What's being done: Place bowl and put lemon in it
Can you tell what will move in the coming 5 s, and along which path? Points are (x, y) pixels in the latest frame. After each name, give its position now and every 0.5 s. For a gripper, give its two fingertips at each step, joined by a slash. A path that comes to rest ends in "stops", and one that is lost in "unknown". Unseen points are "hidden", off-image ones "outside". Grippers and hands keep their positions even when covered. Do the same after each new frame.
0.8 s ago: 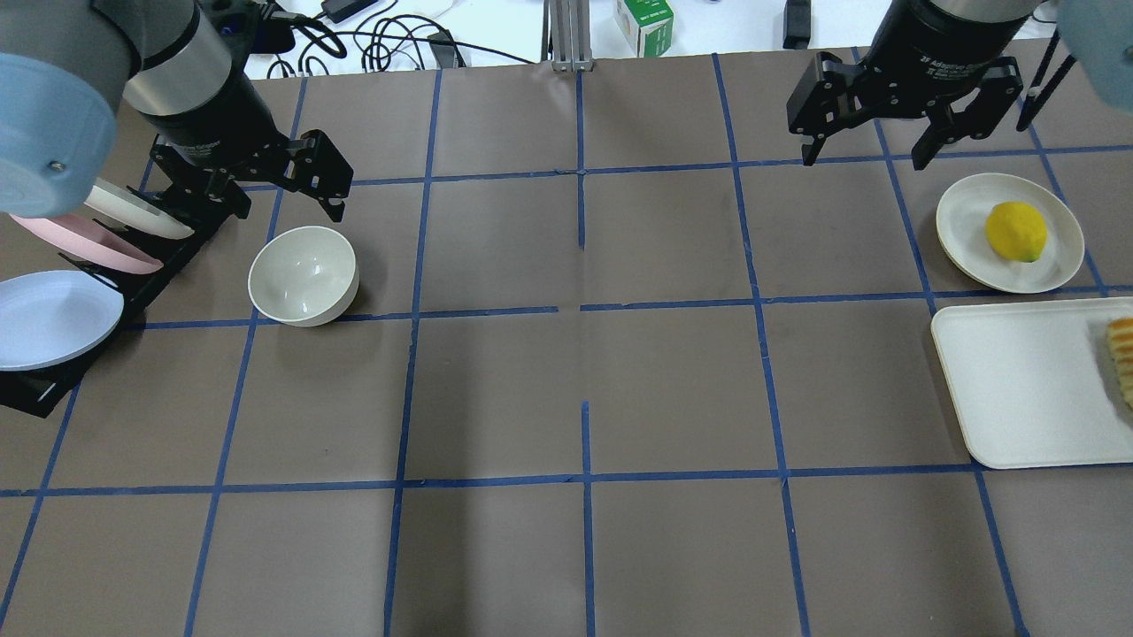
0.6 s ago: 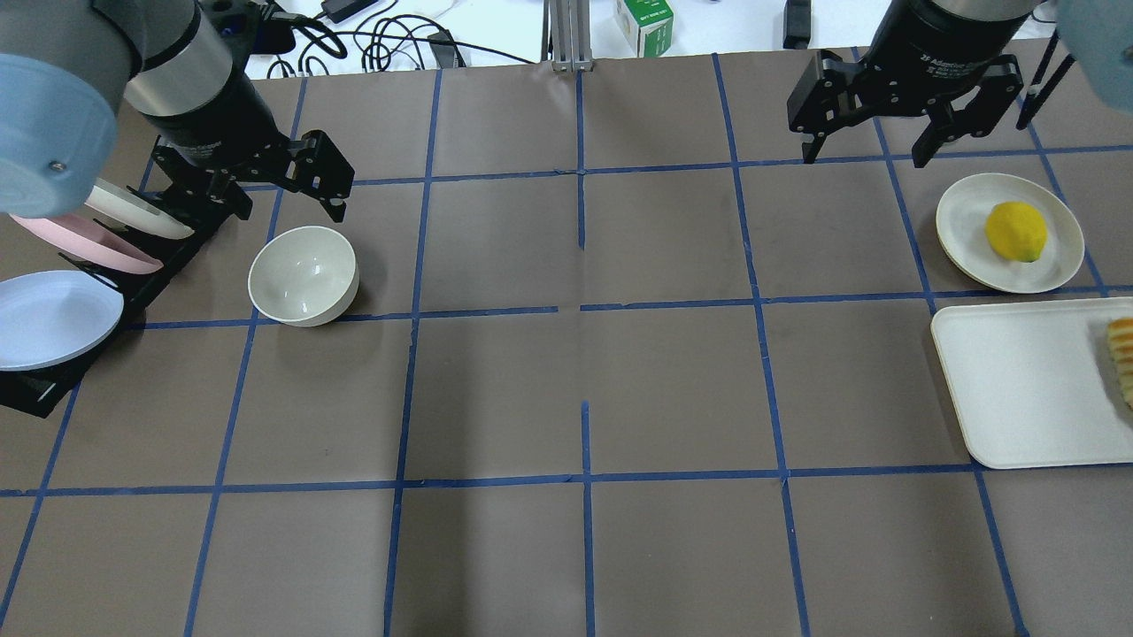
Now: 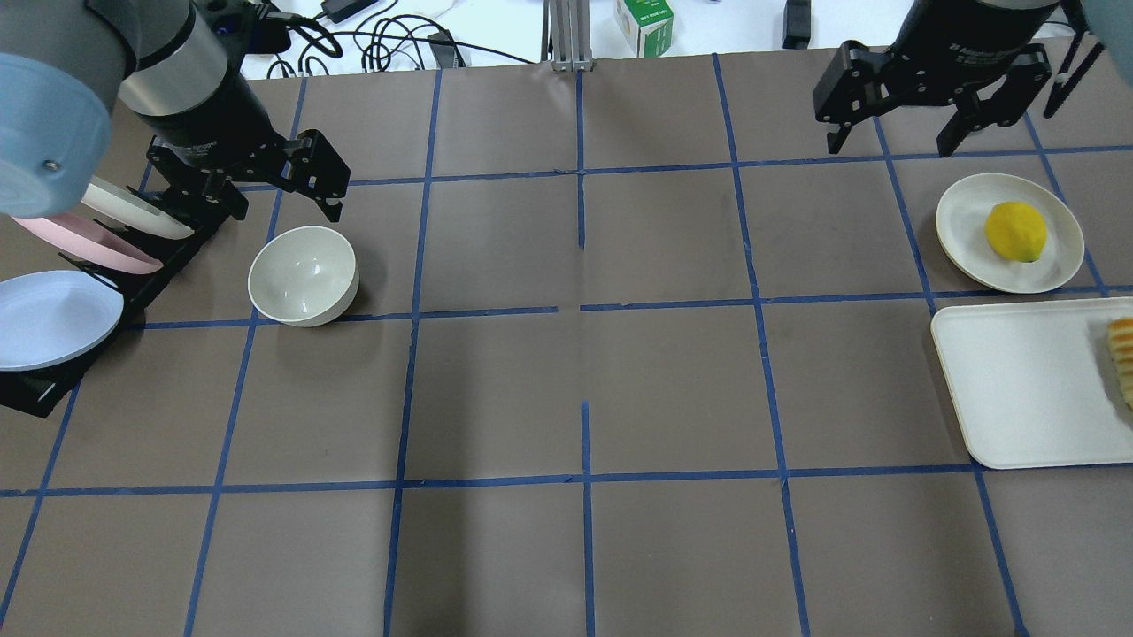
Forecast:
white bowl: (303, 276) (303, 276) (303, 276) (303, 276) (303, 276) (302, 278) (301, 286) (351, 255) (453, 252) (542, 252) (560, 268)
yellow lemon: (1016, 232) (1016, 232) (1016, 232) (1016, 232) (1016, 232) (1018, 230) (1023, 224) (1089, 185) (1079, 179) (1055, 174) (942, 178)
robot's left gripper: (249, 213)/(335, 214) (195, 221)/(278, 213) (176, 266)/(246, 257) (196, 306)/(259, 296) (221, 314)/(277, 304) (241, 318)/(274, 312) (257, 295)/(257, 295) (293, 245)/(293, 245) (434, 246)/(434, 246) (521, 284)/(521, 284) (526, 297)/(534, 294)
robot's right gripper: (839, 146)/(940, 150) (1065, 123)/outside outside (1073, 176)/outside (1009, 215)/(1072, 213) (993, 231)/(1044, 227) (1017, 216)/(1055, 212) (1107, 179)/outside (1121, 186)/outside (908, 161)/(968, 159) (804, 171)/(862, 172)

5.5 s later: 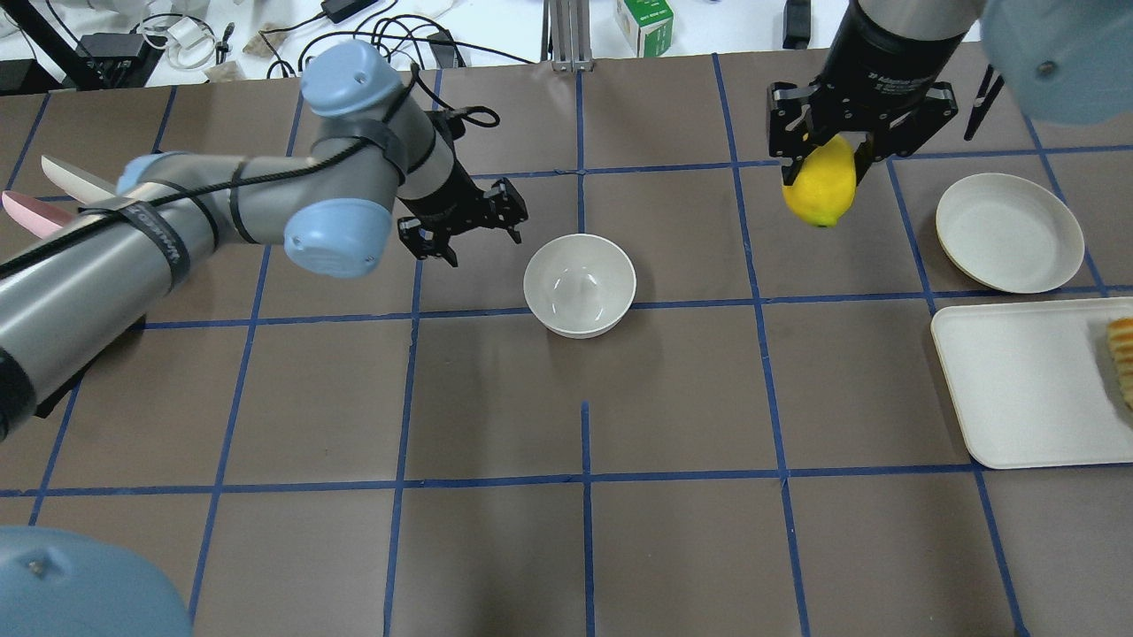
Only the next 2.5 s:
yellow lemon: (820, 182) (639, 227) (594, 270) (585, 287) stops
robot's left gripper: (438, 245)/(496, 224) (321, 195)/(396, 181) (287, 196)/(371, 182) (272, 199)/(357, 187) stops
robot's right gripper: (762, 188)/(818, 188) (602, 230)/(646, 228) (566, 272)/(604, 269) (569, 296)/(605, 293) (558, 271)/(624, 266) (623, 238)/(710, 235)

